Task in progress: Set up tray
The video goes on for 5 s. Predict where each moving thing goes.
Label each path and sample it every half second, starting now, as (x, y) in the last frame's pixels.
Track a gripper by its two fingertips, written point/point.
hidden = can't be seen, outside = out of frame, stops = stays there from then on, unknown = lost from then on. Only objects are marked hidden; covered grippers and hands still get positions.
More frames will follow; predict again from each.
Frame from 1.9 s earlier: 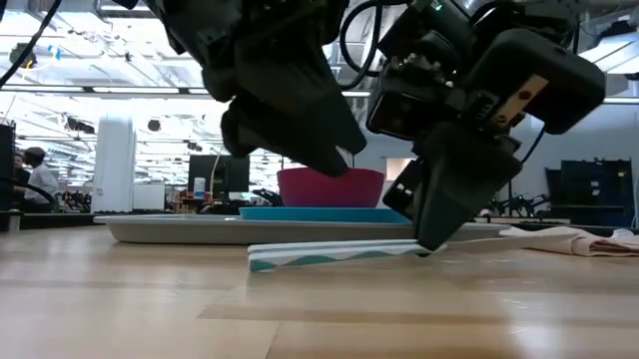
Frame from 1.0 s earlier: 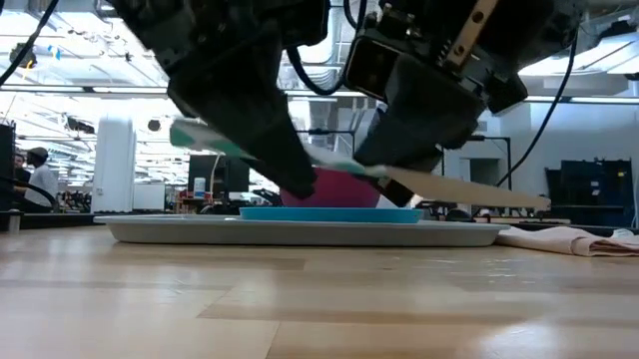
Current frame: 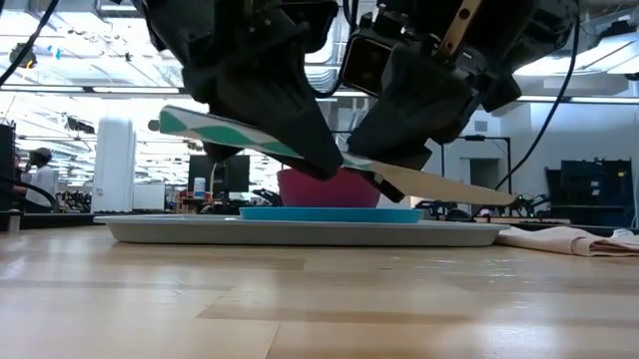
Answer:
knife with green and white handle: (332, 160) (264, 103) (166, 50) (145, 153) (160, 191) (165, 216) hidden hidden hidden hidden hidden
robot's left gripper: (331, 173)/(333, 170) (311, 119)/(314, 114) (174, 49)/(177, 46) (173, 156)/(175, 153) (174, 201)/(177, 197) (169, 218)/(179, 209) (177, 167)/(185, 161) (177, 30)/(179, 25) (156, 24)/(156, 18) outside outside
robot's right gripper: (355, 147)/(349, 161) (383, 88)/(374, 104) outside/(445, 7) (474, 0)/(464, 11) (472, 13)/(462, 23) (471, 16)/(462, 25) (471, 14)/(462, 22) outside outside outside outside

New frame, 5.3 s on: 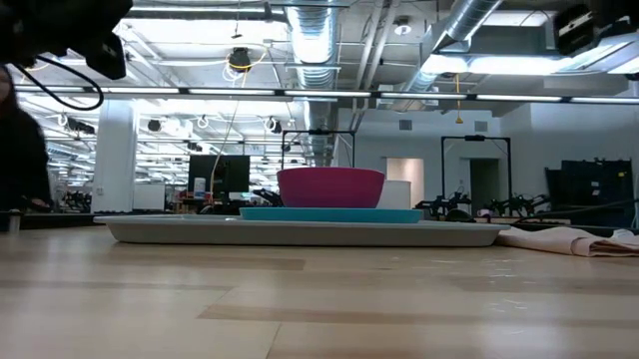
robot's left gripper: outside (130, 10)/(121, 2) (129, 52)/(121, 46) stops
robot's right gripper: outside outside/(562, 8) (526, 55)/(518, 63) (527, 68)/(519, 75) (527, 66)/(519, 74) (518, 57)/(512, 65) (503, 52)/(501, 60) (507, 29)/(502, 41) (512, 115)/(511, 136) (561, 211)/(582, 220) (563, 235)/(589, 240)

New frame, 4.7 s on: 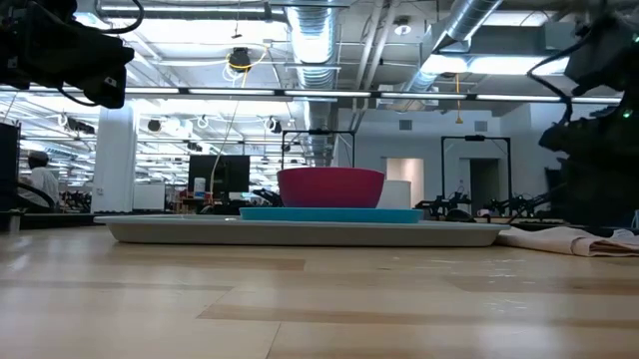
peach cloth napkin: (571, 241) (572, 242) (566, 241) (564, 238) (480, 190) (465, 183) (467, 185) (469, 203) stops
robot's right gripper: (568, 222)/(592, 229) (566, 247)/(591, 249) (545, 244)/(561, 246) (536, 240)/(537, 240) (457, 143)/(457, 143) (431, 149)/(432, 149) (447, 148)/(448, 149) (454, 190)/(459, 191) (467, 174)/(476, 177) (435, 141)/(442, 146) (443, 210)/(444, 210)

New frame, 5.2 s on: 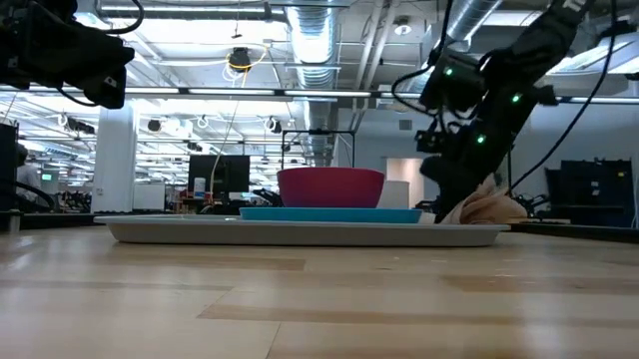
peach cloth napkin: (472, 206) (458, 202) (469, 203) stops
pink bowl: (330, 189) (316, 188) stops
blue plate: (330, 215) (315, 214) stops
robot's left gripper: (130, 53)/(122, 47) (130, 53)/(122, 47) (130, 54)/(122, 48) (137, 39)/(131, 32) (154, 66)/(151, 62) (155, 95)/(153, 93) stops
robot's right gripper: (438, 225)/(439, 225) (414, 214)/(414, 214) (415, 147)/(416, 148) (451, 72)/(451, 75) (471, 63)/(469, 68) (477, 86)/(476, 90) (477, 95)/(476, 99) stops

